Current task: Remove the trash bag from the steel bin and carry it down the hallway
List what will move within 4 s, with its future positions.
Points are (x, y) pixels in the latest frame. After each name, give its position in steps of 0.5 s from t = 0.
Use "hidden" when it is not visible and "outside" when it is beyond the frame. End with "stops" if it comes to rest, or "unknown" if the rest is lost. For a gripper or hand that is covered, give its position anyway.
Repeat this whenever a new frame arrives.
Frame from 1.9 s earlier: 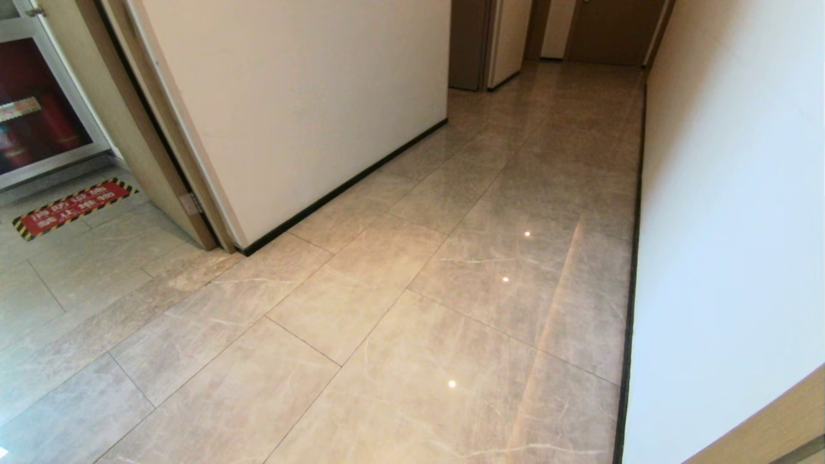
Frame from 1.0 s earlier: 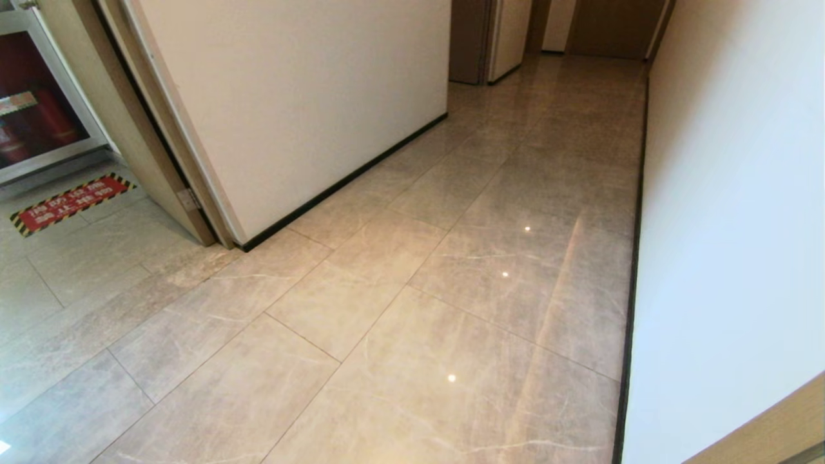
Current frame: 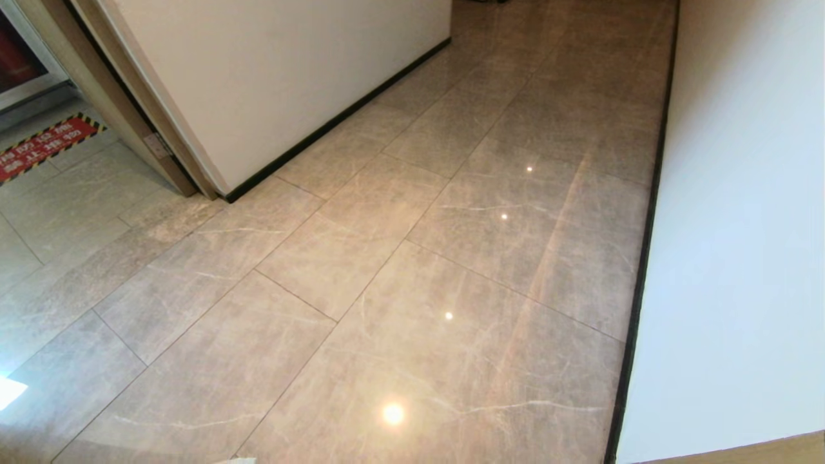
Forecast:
white plastic trash bag with green print: (240, 461) (222, 453) (216, 450) (216, 449) (223, 454) (227, 457) (228, 458) (226, 457) (222, 455)

